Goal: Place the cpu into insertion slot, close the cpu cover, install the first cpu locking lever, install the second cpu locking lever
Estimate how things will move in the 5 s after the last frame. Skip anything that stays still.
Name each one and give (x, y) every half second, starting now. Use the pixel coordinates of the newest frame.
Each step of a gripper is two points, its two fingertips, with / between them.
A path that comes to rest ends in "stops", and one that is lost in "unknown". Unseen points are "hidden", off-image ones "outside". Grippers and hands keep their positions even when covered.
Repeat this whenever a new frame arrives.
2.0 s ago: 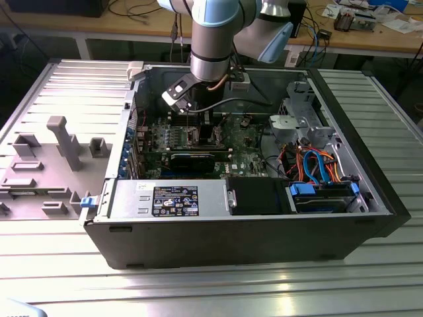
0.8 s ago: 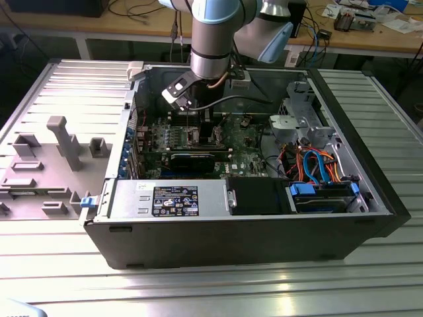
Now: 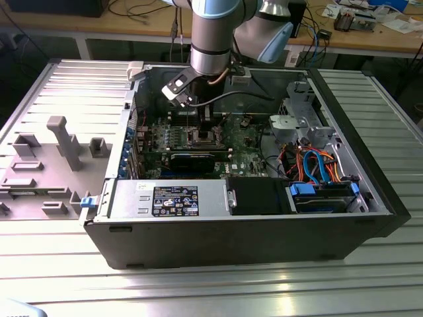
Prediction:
gripper: (203, 139)/(202, 130) (202, 135)/(202, 134) (202, 137)/(202, 137) (204, 134)/(204, 134) (204, 132)/(204, 131) (204, 130)/(204, 130) stops

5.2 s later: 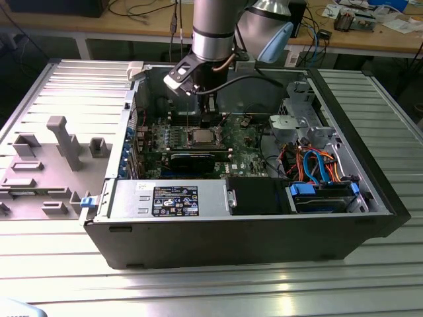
gripper: (204, 128)/(204, 128) (204, 127)/(204, 127) (204, 127)/(204, 126) (204, 124)/(204, 124) (205, 123)/(204, 123) (205, 120)/(205, 120) (205, 117)/(205, 117) stops

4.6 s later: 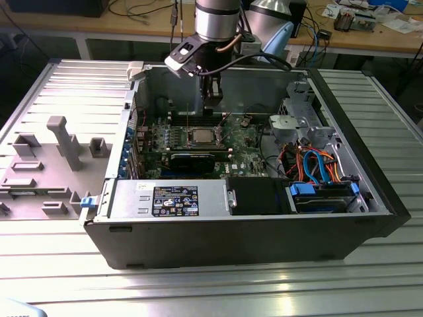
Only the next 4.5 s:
gripper: (207, 116)/(207, 116) (207, 116)/(207, 116) (209, 115)/(209, 115) (210, 115)/(210, 114) (211, 114)/(211, 114) (212, 114)/(212, 114) (213, 114)/(213, 114) (214, 114)/(214, 114) stops

